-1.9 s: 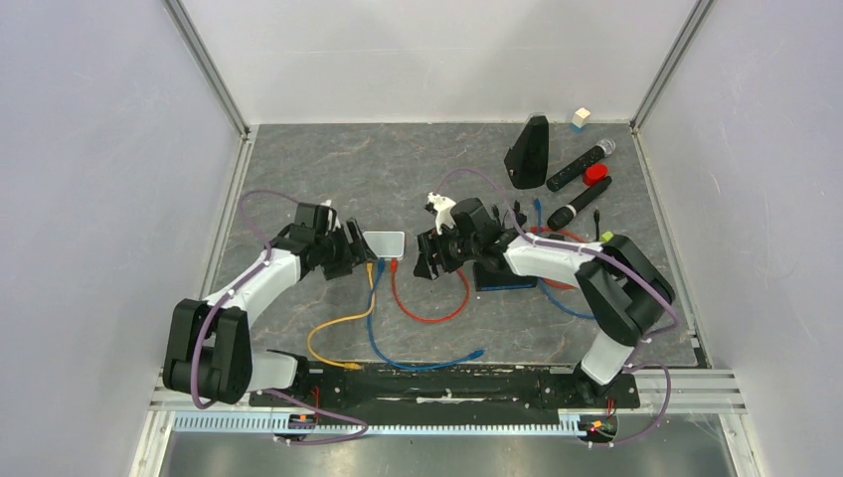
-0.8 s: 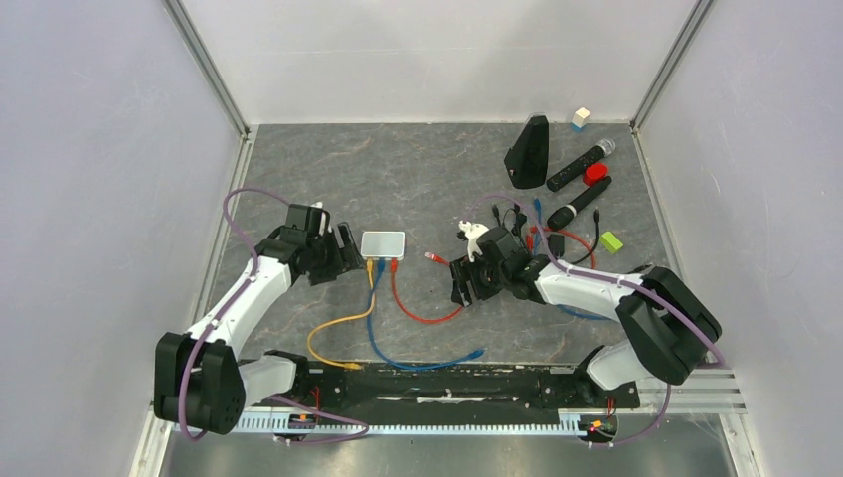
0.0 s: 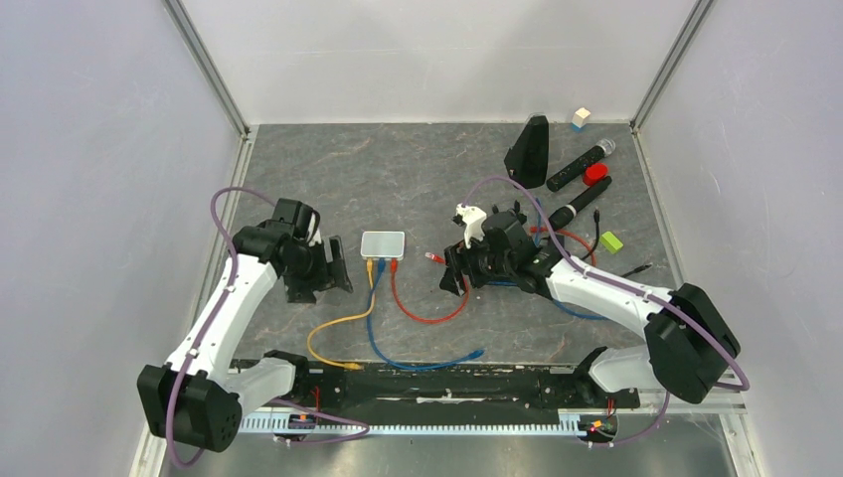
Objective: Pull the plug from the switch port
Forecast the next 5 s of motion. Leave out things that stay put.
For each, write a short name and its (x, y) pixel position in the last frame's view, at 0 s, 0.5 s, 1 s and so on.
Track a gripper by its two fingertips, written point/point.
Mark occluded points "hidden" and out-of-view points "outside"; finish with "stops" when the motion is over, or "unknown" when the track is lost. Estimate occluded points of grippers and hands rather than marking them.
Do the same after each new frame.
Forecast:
yellow ethernet cable: (342, 324) (342, 324) (342, 324) (342, 324) (342, 325) (368, 316) (374, 319) (373, 321) (373, 322) (374, 330) (374, 333)
robot's left gripper: (317, 299)/(350, 289) (316, 325)/(352, 319) (316, 310)/(352, 306) (324, 320)/(357, 319) (336, 328)/(346, 329) (378, 302)/(379, 302) (368, 316)/(396, 313) (349, 242)/(382, 238) (352, 245)/(377, 236) (362, 242)/(374, 237) (351, 263)/(376, 255)
robot's right gripper: (441, 285)/(461, 272) (440, 289)/(459, 275) (440, 291)/(459, 277) (442, 296)/(460, 282) (443, 297)/(461, 283) (443, 298)/(462, 285) (443, 296)/(461, 283) (417, 264)/(436, 254) (392, 245)/(410, 240) (388, 246)/(402, 241) (391, 262)/(407, 255)

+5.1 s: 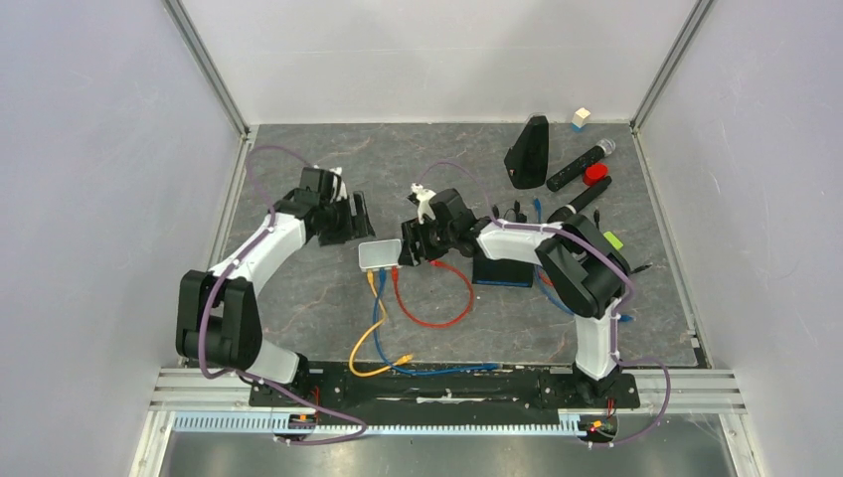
robot's left gripper: (346, 240)/(373, 235) (357, 233)/(375, 255) (365, 240)/(374, 264) (366, 239)/(375, 263) (370, 240)/(379, 265) (370, 245)/(377, 267) (370, 247)/(377, 270) stops
robot's right gripper: (400, 261)/(417, 254) (419, 275)/(436, 268) (415, 277)/(431, 272) (409, 282)/(424, 279) (407, 282)/(421, 279) (400, 276)/(415, 274) (394, 263)/(404, 266) (392, 265)/(400, 268) (392, 273)/(399, 277) stops

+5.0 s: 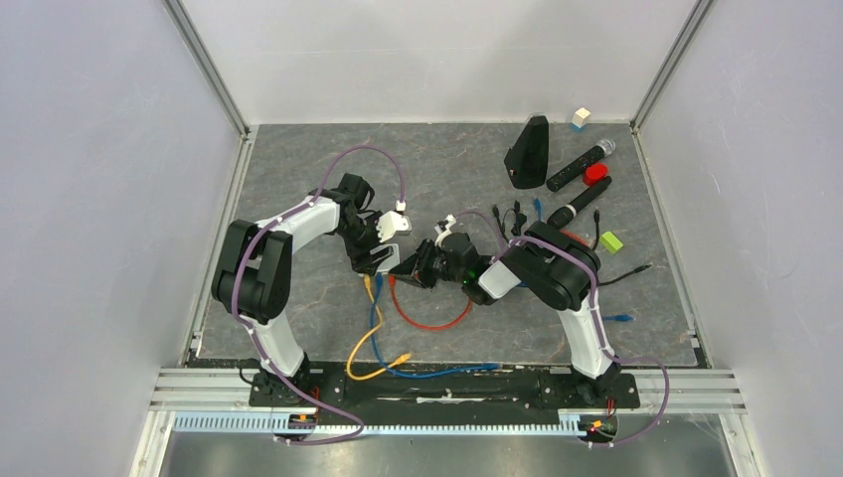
red ethernet cable: (431, 299) (431, 299) (431, 299) (430, 300) (429, 300) (430, 300) (430, 300) (433, 301) (442, 299) (451, 292) (452, 269)
robot's right gripper: (391, 271)/(394, 274) (391, 271)/(393, 273) (392, 273)/(393, 274) (388, 270)/(393, 275) (389, 274)/(393, 278) (390, 276)/(392, 277) (391, 276)/(392, 277) (391, 280)/(392, 281) (401, 293)/(401, 293) (414, 250)/(416, 250) (415, 235)/(416, 235)

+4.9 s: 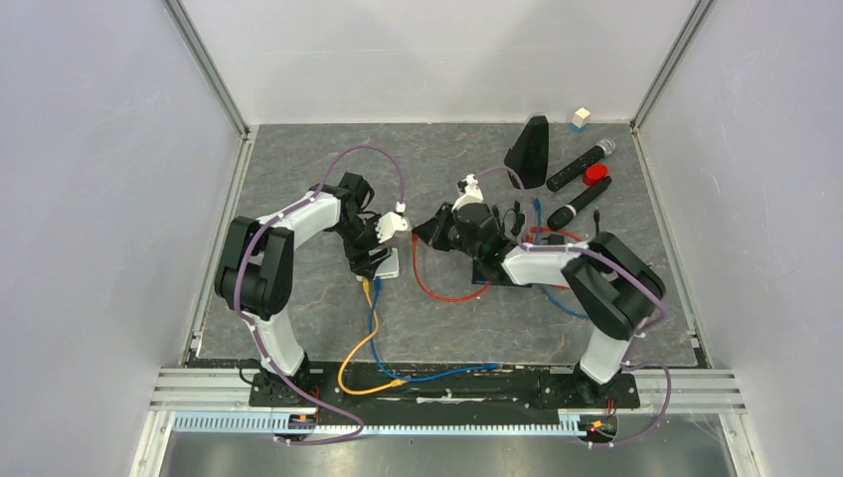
robot's right gripper: (415, 230)/(417, 230) (408, 240)/(410, 240) (405, 230)/(408, 231) (413, 241)/(422, 243) (387, 275)/(395, 276) (380, 283)/(388, 286) (381, 277)/(388, 283) (376, 279)/(382, 285) (379, 276)/(382, 280) (379, 276)/(379, 276) (384, 290)/(384, 290)

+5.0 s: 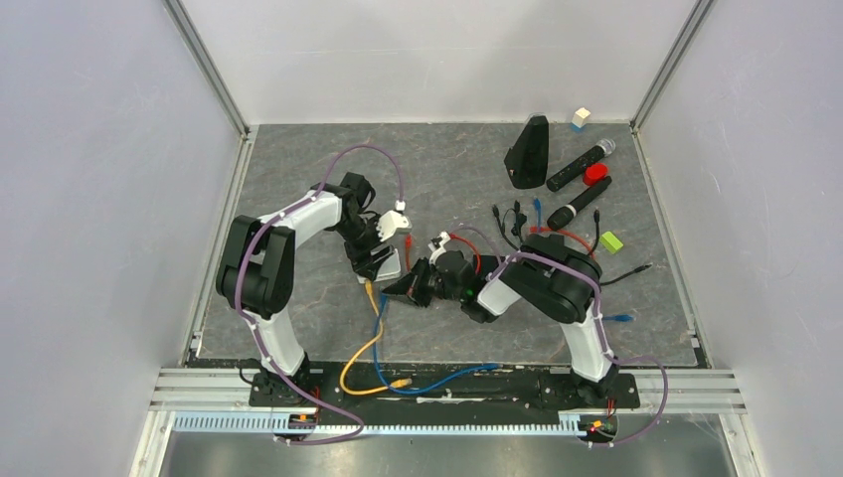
blue ethernet cable: (416, 360) (419, 339) (418, 310) (414, 256) (426, 222) (475, 233) (471, 270) (458, 279) stops
robot's right gripper: (384, 293)/(384, 293) (411, 262)/(411, 262) (429, 227)/(429, 227) (460, 154)/(460, 154) (472, 135)/(472, 135) (482, 142)/(482, 142) (444, 189)/(444, 189) (425, 189)/(436, 195) (413, 235)/(425, 236) (381, 283)/(394, 288) (371, 278)/(380, 285)

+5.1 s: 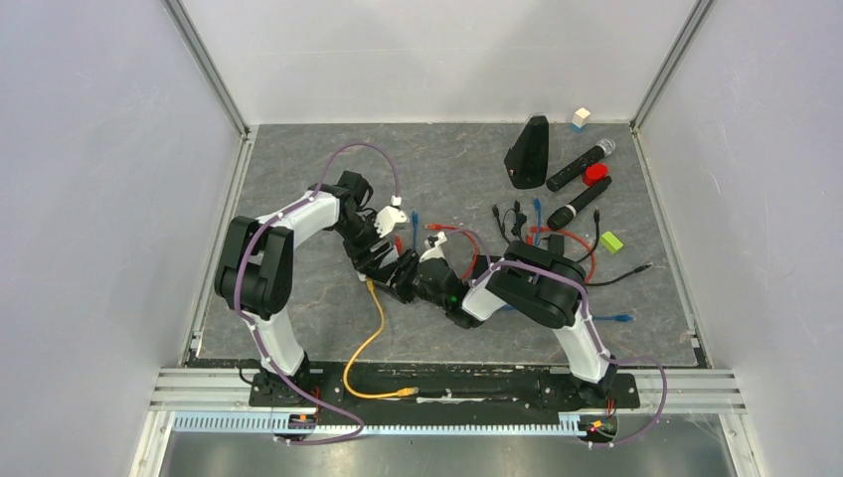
white network switch: (378, 262) (378, 262) (378, 262) (380, 264) (388, 272) (391, 277) (394, 278) (391, 275) (385, 271) (383, 260) (383, 253)
robot's left gripper: (367, 255)/(375, 275) (365, 254)/(374, 273) (366, 253)/(375, 273) (367, 253)/(376, 273) (376, 265)/(385, 283) (379, 271)/(389, 288) (382, 272)/(392, 290) (376, 264)/(391, 280) (352, 230)/(378, 238) (344, 265)/(366, 252) (360, 258)/(369, 247)
robot's right gripper: (369, 274)/(377, 281) (368, 275)/(375, 282) (365, 275)/(369, 280) (367, 281)/(368, 281) (378, 295)/(378, 295) (384, 301)/(384, 302) (388, 305)/(389, 305) (386, 295)/(386, 295) (382, 300)/(382, 300) (376, 284)/(376, 284) (375, 278)/(375, 278)

